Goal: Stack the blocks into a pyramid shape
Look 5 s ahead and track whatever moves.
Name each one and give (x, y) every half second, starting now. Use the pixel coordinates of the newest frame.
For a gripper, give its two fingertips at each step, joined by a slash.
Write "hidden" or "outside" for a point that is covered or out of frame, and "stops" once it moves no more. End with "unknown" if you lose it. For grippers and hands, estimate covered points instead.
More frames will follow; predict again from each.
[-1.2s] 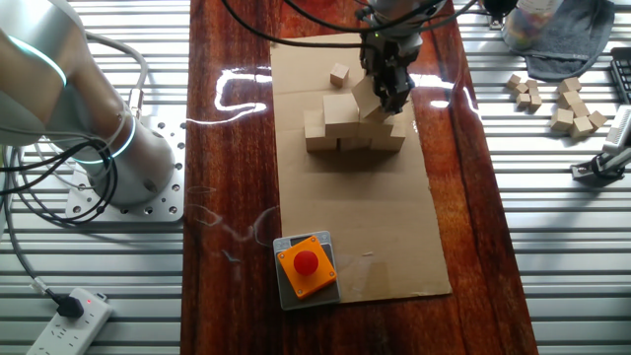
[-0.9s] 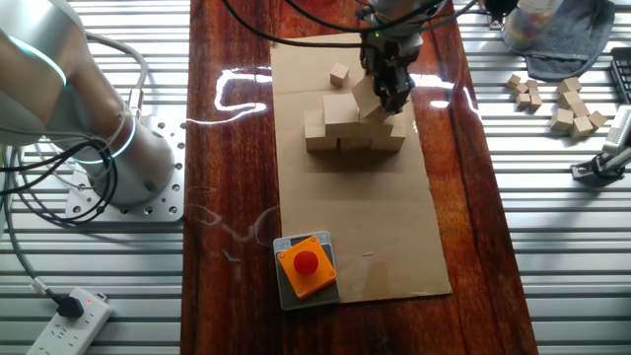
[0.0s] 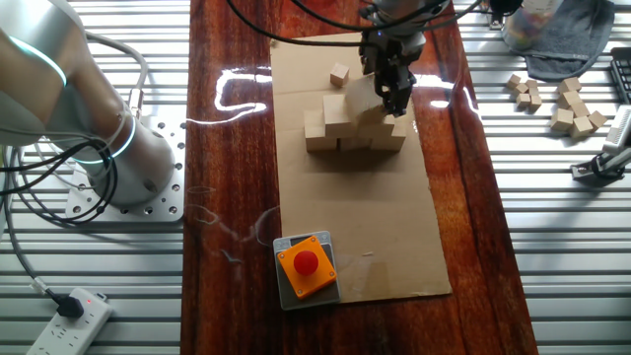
gripper: (371, 79)/(385, 107) (369, 75)/(386, 110) (372, 74)/(385, 103) (375, 71)/(388, 100) (377, 69)/(391, 98) (388, 81)/(399, 100) (389, 106)/(389, 106) (382, 119)/(382, 119) (371, 122)/(371, 122) (366, 125)/(366, 125) (359, 125)/(359, 125)

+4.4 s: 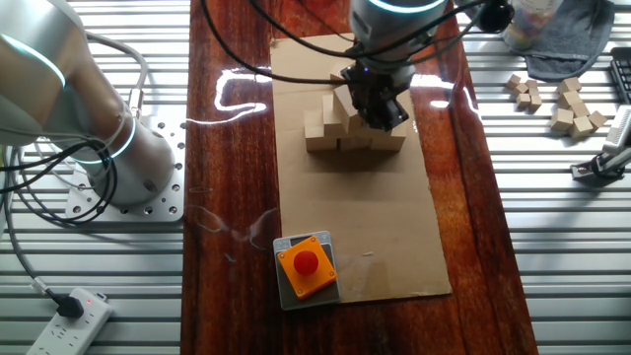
gripper: (367, 124)/(367, 124) (361, 125)/(361, 125) (358, 124)/(358, 124) (358, 124)/(358, 124) (364, 126)/(364, 126) (348, 123)/(348, 123) (321, 117)/(321, 117) (328, 114)/(328, 114) (335, 107)/(335, 107) (341, 105)/(341, 105) (342, 102)/(342, 102)

